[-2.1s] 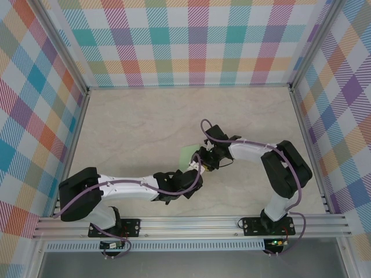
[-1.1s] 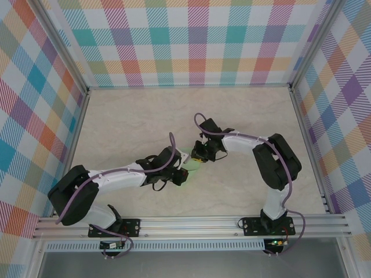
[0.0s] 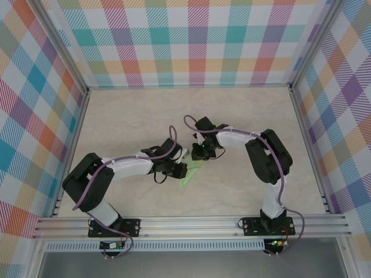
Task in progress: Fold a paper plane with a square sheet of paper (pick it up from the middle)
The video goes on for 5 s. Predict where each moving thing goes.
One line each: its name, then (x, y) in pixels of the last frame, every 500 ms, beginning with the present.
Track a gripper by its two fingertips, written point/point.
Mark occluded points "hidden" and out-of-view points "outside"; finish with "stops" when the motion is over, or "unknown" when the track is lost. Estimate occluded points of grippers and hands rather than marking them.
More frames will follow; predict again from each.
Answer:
robot's right gripper: (194, 159)/(196, 159) (194, 159)/(197, 159) (194, 159)/(197, 159) (194, 159)/(197, 159) (194, 159)/(197, 159) (194, 159)/(197, 159) (202, 154)/(208, 155) (203, 175)/(206, 176) (186, 176)/(187, 176) (182, 177)/(183, 177) (181, 177)/(182, 178)

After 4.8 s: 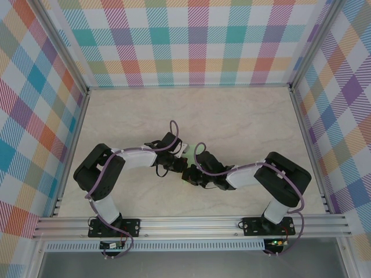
robot's right gripper: (181, 177)/(182, 178) (180, 178)/(182, 179) (184, 176)/(185, 176) (203, 150)/(204, 151) (197, 151)/(198, 151) (198, 151)/(199, 152) (198, 151)/(199, 152) (198, 151)/(199, 152) (198, 151)/(199, 152) (200, 146)/(203, 147) (192, 174)/(193, 174)

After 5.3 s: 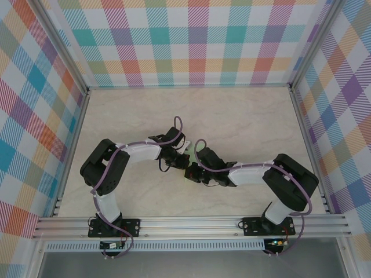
robot's right gripper: (185, 175)/(185, 175) (184, 178)/(185, 178) (183, 178)/(184, 178) (182, 178)/(182, 179) (193, 166)/(194, 167) (191, 169)/(192, 169) (193, 170)/(194, 170) (198, 164)/(198, 164) (199, 163)/(201, 164) (203, 162)/(204, 163) (205, 156)/(206, 157)

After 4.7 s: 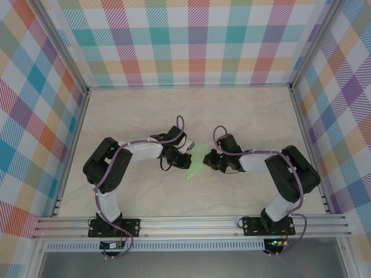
robot's left gripper: (189, 167)/(189, 167) (189, 167)/(189, 167) (189, 167)/(189, 167) (189, 167)/(189, 167) (178, 158)/(184, 159) (193, 168)/(195, 167) (195, 176)/(196, 176) (185, 182)/(187, 182) (186, 172)/(189, 172) (191, 168)/(191, 168) (191, 168)/(191, 168)
robot's right gripper: (204, 162)/(205, 162) (206, 160)/(206, 160) (203, 156)/(205, 157) (200, 163)/(201, 163) (201, 162)/(201, 163) (201, 162)/(201, 163) (201, 162)/(202, 163) (201, 162)/(202, 163) (201, 162)/(202, 163) (202, 161)/(203, 162) (197, 165)/(198, 165)

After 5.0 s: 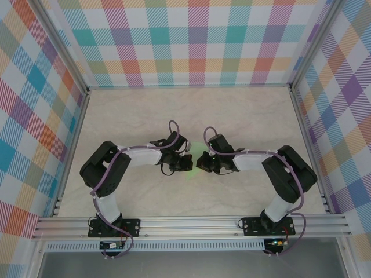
light green folded paper: (197, 158) (197, 158) (195, 161) (189, 168) (185, 172) stops
robot's left gripper: (191, 168)/(191, 168) (190, 169)/(190, 169) (188, 172)/(188, 172) (174, 185)/(174, 185) (178, 171)/(181, 171) (178, 169)/(181, 168) (177, 172)/(180, 171) (176, 162)/(181, 162) (179, 173)/(182, 173) (175, 172)/(178, 172) (180, 174)/(184, 173)
robot's right gripper: (197, 165)/(198, 166) (201, 163)/(202, 164) (212, 156)/(214, 157) (208, 159)/(215, 164) (200, 160)/(210, 166) (198, 163)/(209, 169) (194, 163)/(205, 169) (194, 163)/(204, 169) (193, 165)/(203, 170) stops

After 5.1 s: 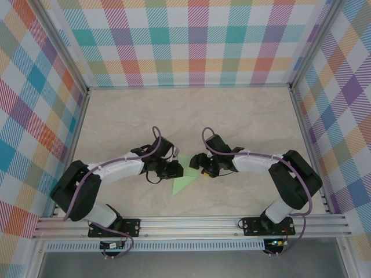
robot's left gripper: (180, 176)/(182, 175) (176, 178)/(177, 178) (176, 178)/(177, 178) (176, 178)/(177, 178) (175, 178)/(177, 178) (175, 178)/(177, 177) (172, 173)/(178, 172) (172, 177)/(183, 179) (171, 181)/(183, 184) (173, 179)/(184, 182) (174, 182)/(183, 184)
robot's right gripper: (191, 167)/(201, 172) (189, 169)/(199, 174) (189, 169)/(196, 174) (187, 166)/(195, 171) (189, 169)/(196, 175) (187, 164)/(194, 169) (189, 163)/(191, 164) (187, 162)/(190, 164) stops

